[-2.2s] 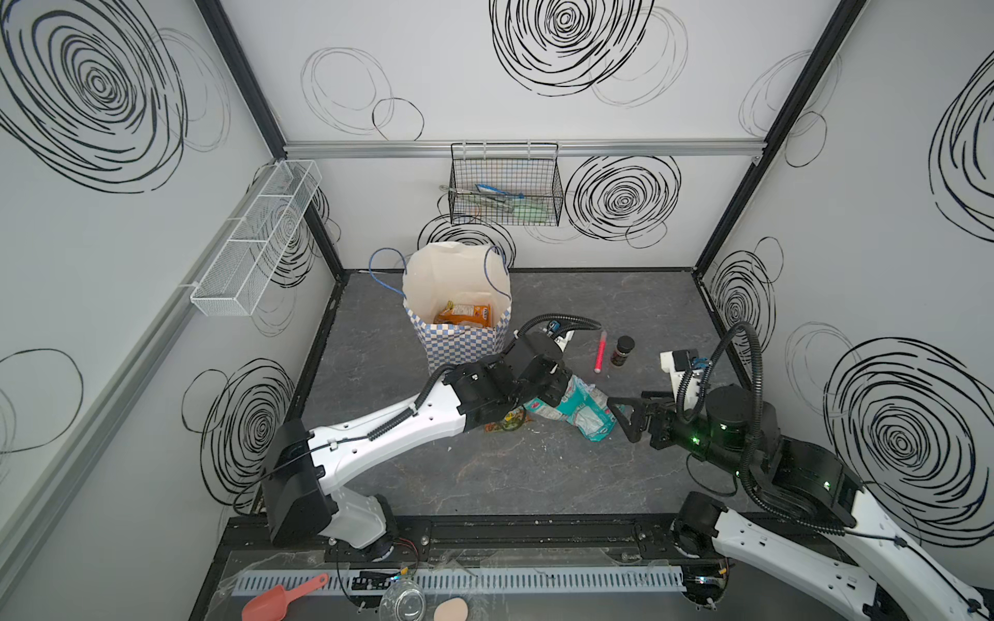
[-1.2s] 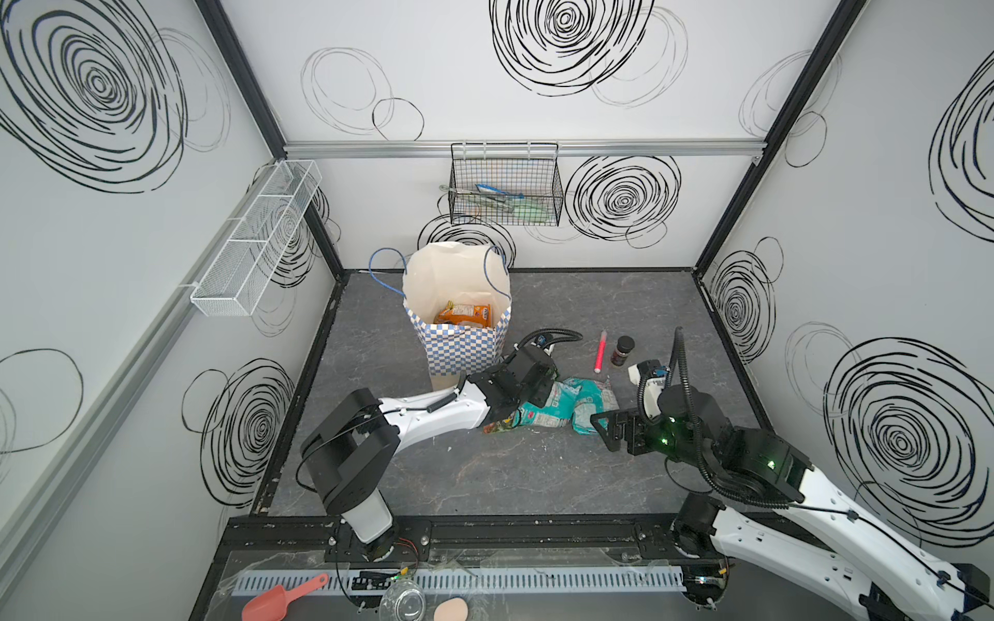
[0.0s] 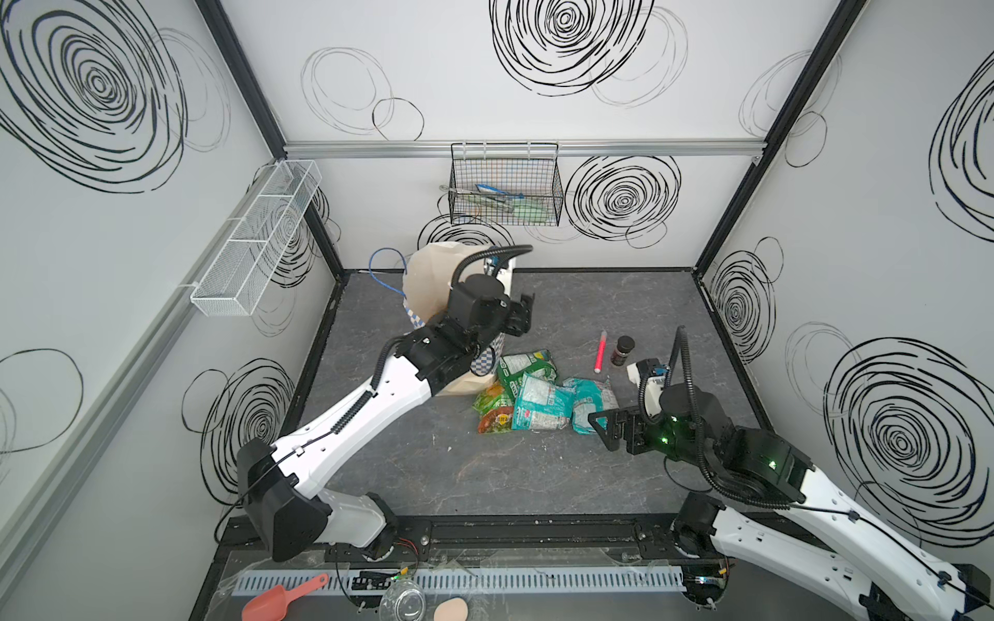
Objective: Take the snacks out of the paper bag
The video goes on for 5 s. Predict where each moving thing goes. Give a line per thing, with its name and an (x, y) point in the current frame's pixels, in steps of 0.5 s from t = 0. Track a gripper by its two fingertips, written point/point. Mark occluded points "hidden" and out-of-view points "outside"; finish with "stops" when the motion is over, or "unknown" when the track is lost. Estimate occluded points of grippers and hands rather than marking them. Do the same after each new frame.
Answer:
robot's left gripper: (503, 288)/(532, 294) (443, 259)/(472, 259) (453, 296)/(479, 298) (454, 322)/(481, 326) (453, 333)/(484, 339) (451, 341)/(484, 346) (454, 350)/(485, 354) (462, 350)/(478, 352) (469, 347)/(473, 348) (469, 335)/(473, 335) (466, 316)/(471, 316)

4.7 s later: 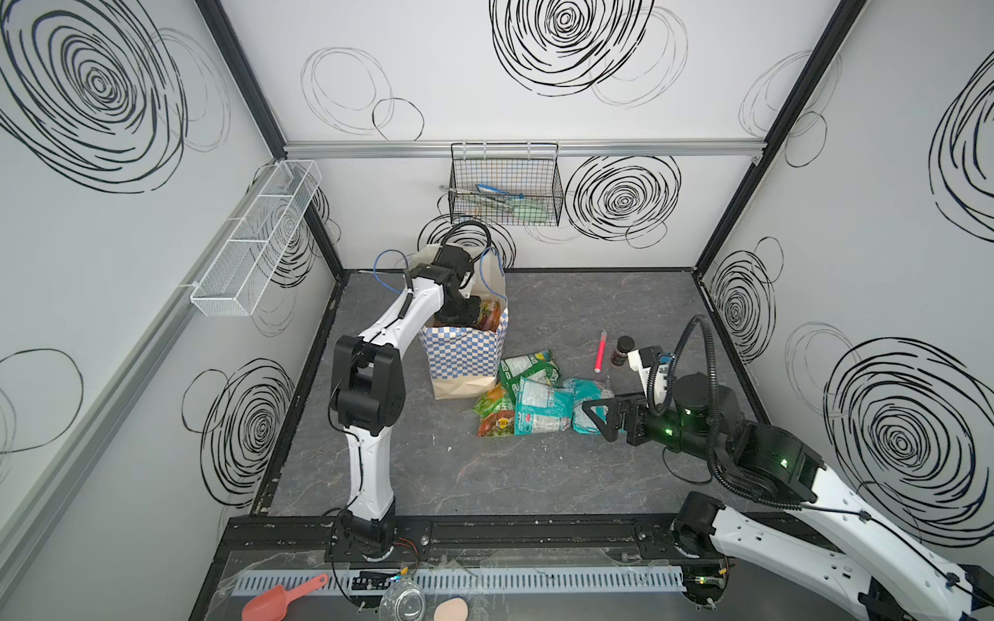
multicoloured candy packet: (478, 320) (473, 307) (465, 286) (456, 256) (493, 245) (577, 282) (603, 313) (590, 329) (572, 346) stops
robot's left gripper: (469, 321)/(473, 322) (464, 311)/(468, 312) (455, 276)/(460, 276) (443, 261)/(449, 261) (467, 229)/(473, 230) (566, 275)/(572, 278) (578, 306)/(583, 308) (574, 326)/(578, 327) (565, 337)/(573, 339) (575, 313)/(594, 317) (558, 234)/(604, 246)
robot's right gripper: (583, 405)/(613, 399) (583, 405)/(613, 399) (582, 403)/(612, 397) (583, 400)/(612, 393) (587, 391)/(616, 385) (592, 389)/(621, 383) (603, 390)/(631, 384) stops

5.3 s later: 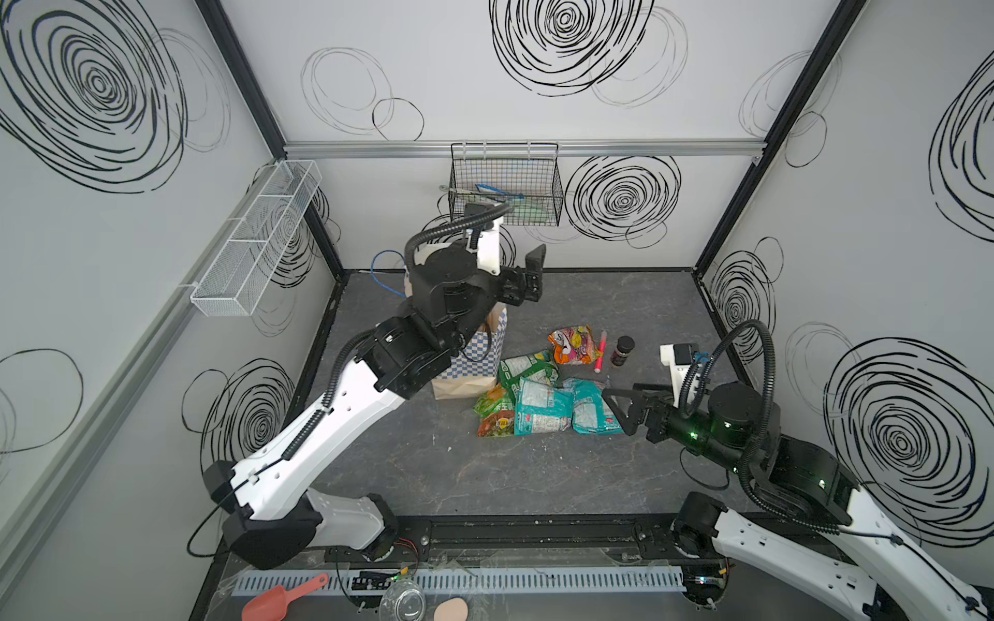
robot's left gripper: (490, 238)/(542, 247) (424, 243)/(469, 242) (432, 273)/(466, 272) (439, 302)/(470, 303) (443, 321)/(472, 324) (448, 336)/(477, 341) (446, 361)/(474, 366) (445, 361)/(473, 366) (456, 364)/(462, 365) (460, 362)/(461, 362) (461, 343)/(462, 344)
robot's right gripper: (602, 392)/(631, 386) (593, 391)/(623, 386) (596, 392)/(625, 386) (596, 388)/(625, 380) (596, 390)/(624, 383) (590, 384)/(617, 375) stops

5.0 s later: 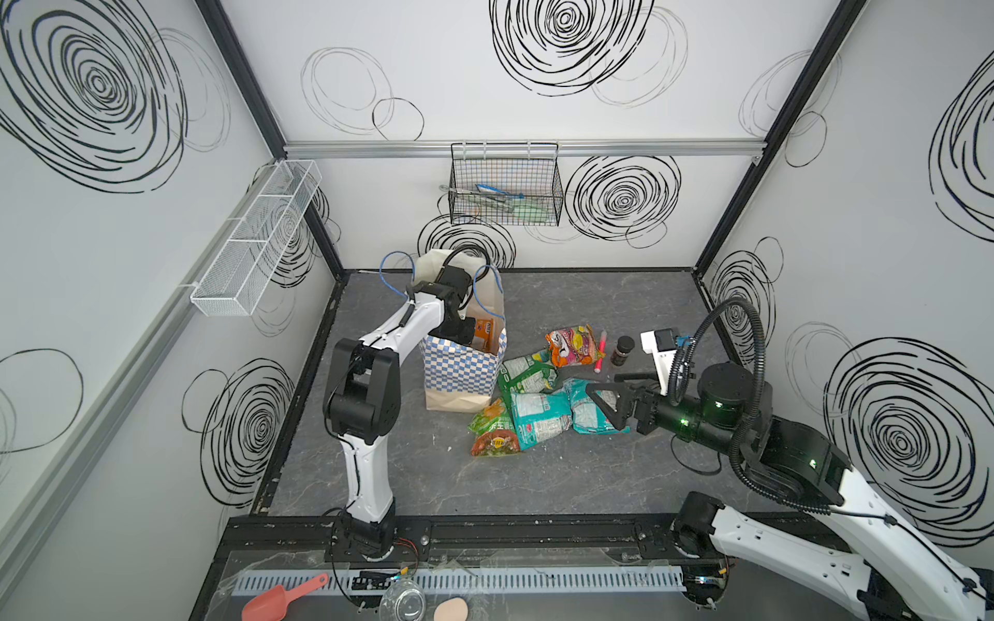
yellow snack packet: hidden hidden (451, 334) (453, 325) (447, 307) (488, 311) (528, 315) (568, 318) (549, 320) (534, 317) (528, 316)
robot's left gripper: (461, 343)/(462, 344) (461, 327)/(462, 327) (458, 313)/(459, 313) (454, 292)/(456, 292) (446, 275)/(448, 275) (432, 242)/(433, 242) (474, 234)/(476, 234) (565, 294)/(567, 295) (555, 298)/(556, 299) (540, 301)/(541, 302) (540, 290)/(559, 295)
robot's right gripper: (586, 388)/(613, 378) (586, 388)/(613, 378) (586, 388)/(613, 378) (586, 388)/(612, 378) (585, 388)/(612, 378) (584, 388)/(611, 378) (585, 388)/(611, 378) (619, 378)/(645, 372) stops

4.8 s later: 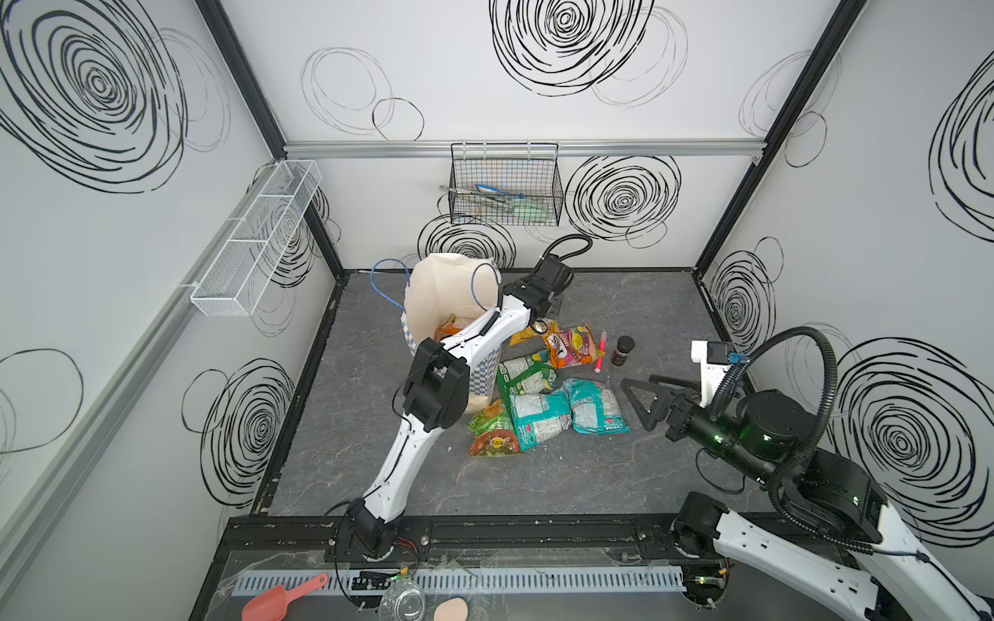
robot's left gripper: (537, 298)/(548, 301) (552, 264)/(579, 271) (520, 230)/(571, 242) (429, 233)/(478, 234) (424, 270)/(464, 270) (439, 294)/(469, 293) (442, 320)/(470, 320) (442, 336)/(468, 339) (442, 348)/(468, 352) (442, 367)/(469, 370) (441, 370)/(470, 374)
robot's right gripper: (622, 381)/(648, 378) (617, 381)/(644, 377) (609, 382)/(637, 378) (584, 386)/(615, 380) (566, 397)/(599, 385) (574, 394)/(607, 383) stops

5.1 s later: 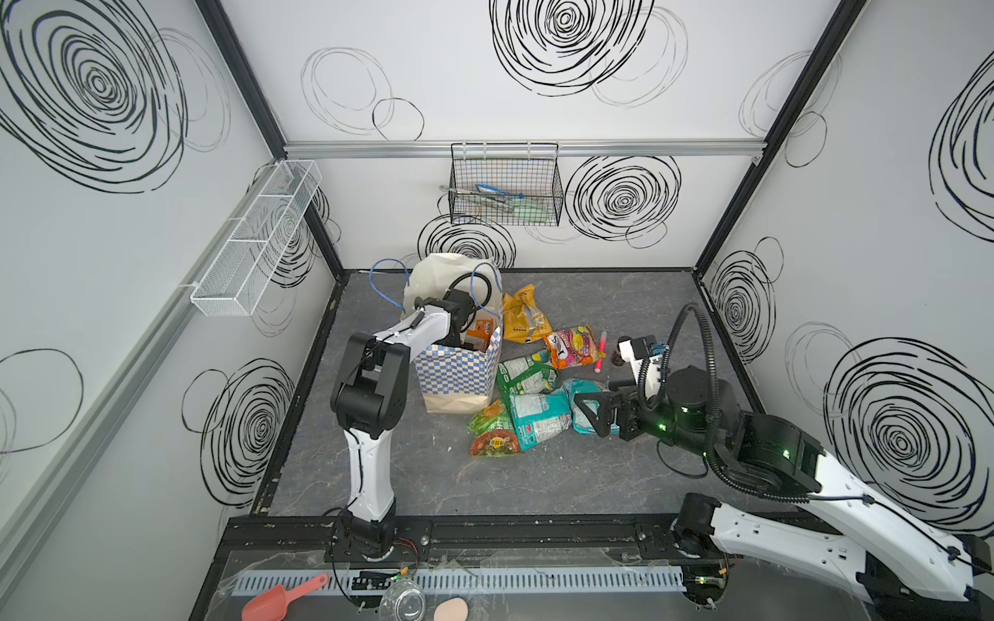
orange snack packet: (467, 334) (467, 334) (468, 334) (470, 334) (472, 333) (474, 332) (475, 331) (477, 317) (472, 290) (467, 276) (453, 247)
robot's left gripper: (441, 369)/(470, 375) (437, 368)/(470, 376) (438, 365)/(472, 370) (447, 350)/(480, 352) (449, 356)/(479, 359) (463, 355)/(467, 355) (464, 350)/(466, 351) (462, 333)/(464, 333) (458, 305)/(460, 305) (450, 294)/(453, 294) (437, 267)/(440, 267)

